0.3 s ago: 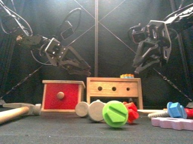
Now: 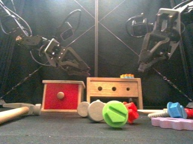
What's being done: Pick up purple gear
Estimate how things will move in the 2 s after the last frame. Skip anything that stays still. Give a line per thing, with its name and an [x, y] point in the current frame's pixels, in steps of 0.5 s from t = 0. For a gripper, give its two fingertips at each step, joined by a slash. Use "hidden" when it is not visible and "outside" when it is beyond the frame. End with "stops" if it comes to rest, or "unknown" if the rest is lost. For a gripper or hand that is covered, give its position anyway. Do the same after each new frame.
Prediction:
left gripper: [90, 69]/[90, 75] [90, 64]/[89, 73] [89, 66]/[87, 75] stops
right gripper: [139, 69]/[142, 71] [147, 94]/[154, 94] [152, 108]/[169, 110] [157, 117]/[175, 123] [159, 122]/[178, 130]

